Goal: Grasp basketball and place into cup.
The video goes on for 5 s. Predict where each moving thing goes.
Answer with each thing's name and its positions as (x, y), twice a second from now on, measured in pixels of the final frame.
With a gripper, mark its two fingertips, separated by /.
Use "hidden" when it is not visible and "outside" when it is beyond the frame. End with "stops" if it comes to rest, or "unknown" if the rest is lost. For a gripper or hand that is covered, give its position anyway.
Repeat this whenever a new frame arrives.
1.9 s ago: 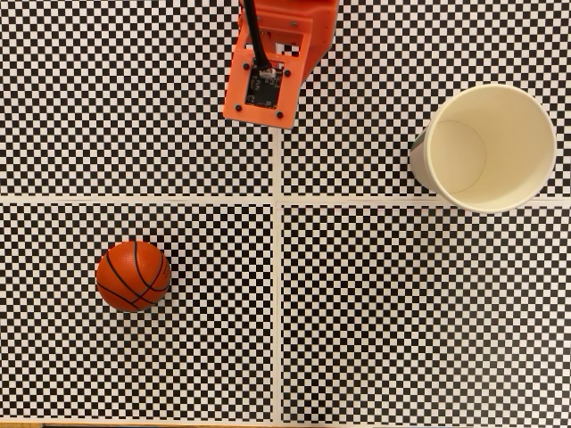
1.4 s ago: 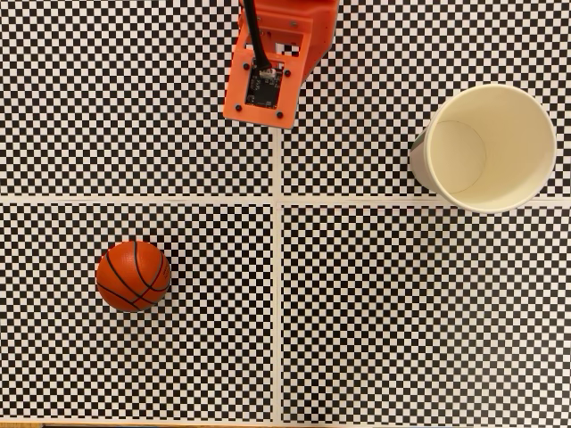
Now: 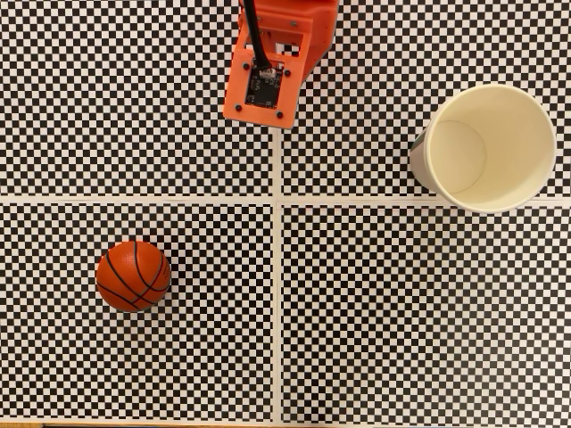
orange robot gripper: (266, 101)/(287, 103) (266, 102)/(287, 104) (265, 113)/(287, 115) (255, 137)/(278, 141) (243, 132)/(267, 135) (221, 149)/(246, 154) (191, 182)/(218, 191) (153, 215)/(182, 226) (123, 265)/(153, 278) (117, 280)/(153, 296) (113, 278)/(162, 298)

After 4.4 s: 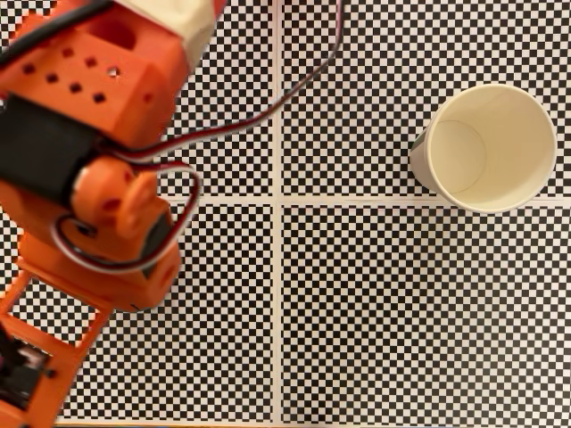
small orange basketball: (133, 276) hidden hidden hidden hidden hidden hidden hidden hidden (114, 308) (116, 318)
orange robot gripper: (118, 281)/(152, 296) (114, 278)/(161, 298) (109, 276)/(170, 299) (105, 274)/(178, 300) (96, 271)/(170, 300) (107, 267)/(173, 294) (105, 264)/(169, 292) (105, 264)/(163, 291) (108, 265)/(162, 291) (93, 279)/(154, 305) (81, 291)/(157, 317)

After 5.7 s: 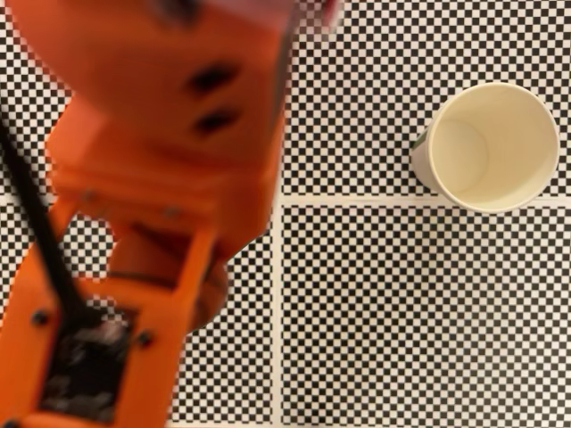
small orange basketball: (168, 281) (303, 171) (439, 150) (511, 119) (534, 109) (553, 117) (538, 134) (522, 152) (516, 150) (511, 144) (512, 138)
orange robot gripper: (123, 247)/(221, 267) (252, 141)/(368, 145) (377, 138)/(492, 117) (446, 119)/(556, 84) (472, 112)/(568, 75) (493, 119)/(569, 84) (482, 134)/(566, 104) (470, 148)/(560, 125) (457, 149)/(557, 124) (443, 146)/(554, 118) (436, 140)/(555, 110)

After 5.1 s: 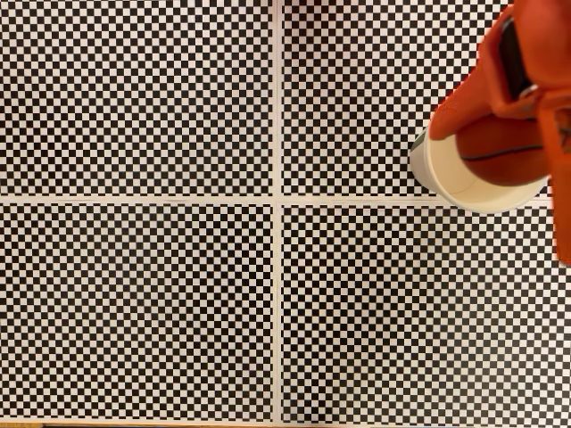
small orange basketball: (512, 136) (475, 155) (470, 150) stops
orange robot gripper: (434, 138)/(555, 109) (442, 140)/(552, 117) (481, 145)/(539, 136) (379, 213)/(418, 218) (194, 239)/(241, 246) (211, 219)/(262, 222) (244, 197)/(288, 199) (278, 174)/(313, 175) (286, 173)/(317, 174) (287, 178)/(315, 179) (278, 159)/(303, 159)

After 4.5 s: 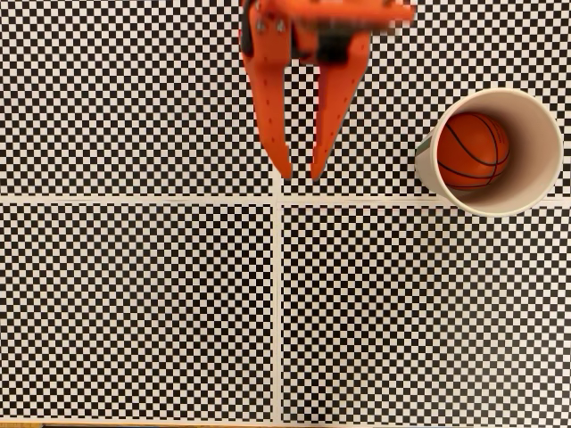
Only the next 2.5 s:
orange robot gripper: (287, 178)/(315, 179) (278, 159)/(303, 159) (271, 140)/(293, 139) (268, 119)/(290, 119) (265, 99)/(286, 100) (265, 99)/(286, 100)

